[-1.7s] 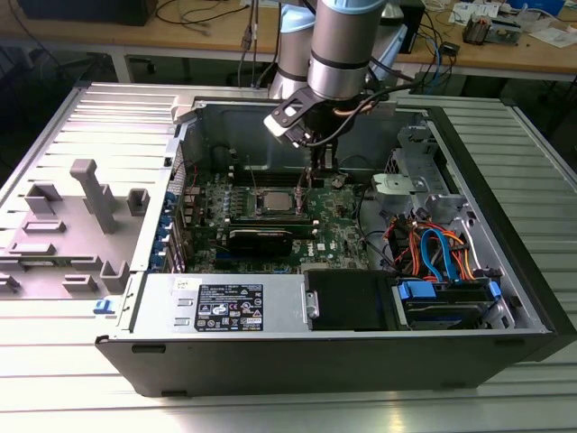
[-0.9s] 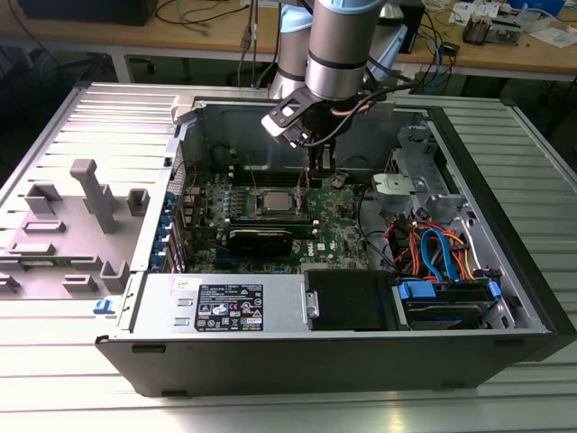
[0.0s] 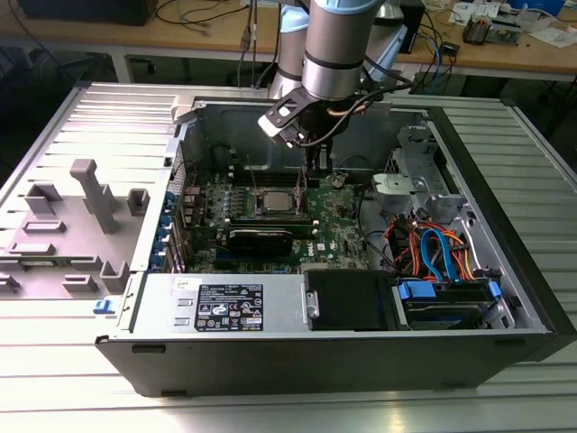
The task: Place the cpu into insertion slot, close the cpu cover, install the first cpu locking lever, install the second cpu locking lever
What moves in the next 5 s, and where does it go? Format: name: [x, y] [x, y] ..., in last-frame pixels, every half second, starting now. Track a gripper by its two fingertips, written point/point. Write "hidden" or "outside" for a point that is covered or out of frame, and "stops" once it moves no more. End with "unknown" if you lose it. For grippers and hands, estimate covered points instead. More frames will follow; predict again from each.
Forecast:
metal CPU socket cover: [299, 191] [298, 191] [286, 196] [278, 200] stops
wire CPU locking lever: [302, 195] [301, 195] [299, 195] [298, 195] [296, 195] [294, 195] [293, 196] [291, 196] stops
gripper: [311, 185]/[311, 185] [309, 185]/[309, 185] [307, 185]/[307, 185] [306, 185]/[306, 185] [302, 186]/[302, 186] [297, 187]/[297, 187] [294, 188]/[294, 187] [294, 188]/[294, 188] [294, 188]/[294, 188] [291, 189]/[291, 189] [286, 190]/[286, 190]

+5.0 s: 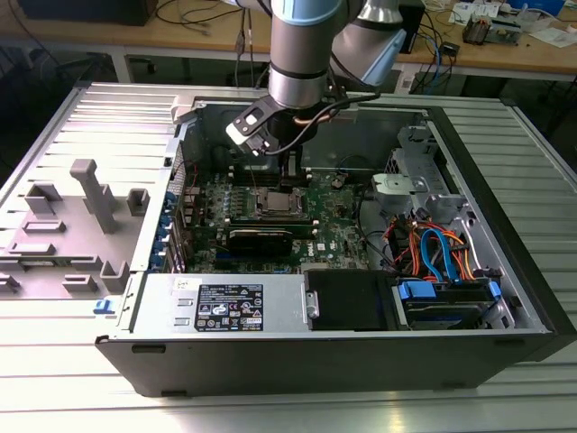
wire CPU locking lever: [288, 198] [282, 201] [279, 204] stops
gripper: [286, 190]/[286, 190] [276, 193]/[276, 193] [268, 196]/[268, 195] [266, 200]/[266, 200] [266, 201]/[266, 200] [266, 199]/[266, 199] [267, 198]/[267, 198] [277, 198]/[277, 198] stops

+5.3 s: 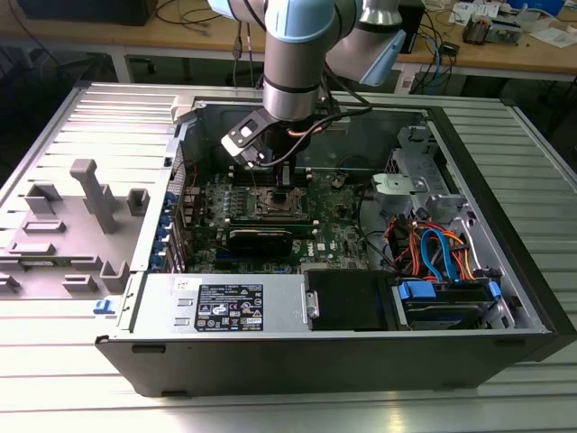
gripper: [279, 198]/[279, 198] [279, 198]/[279, 198] [280, 195]/[280, 195] [280, 193]/[280, 193] [281, 191]/[280, 191] [281, 191]/[281, 191] [281, 191]/[281, 191] [281, 191]/[281, 191] [281, 191]/[281, 191] [281, 189]/[281, 188] [281, 185]/[281, 185]

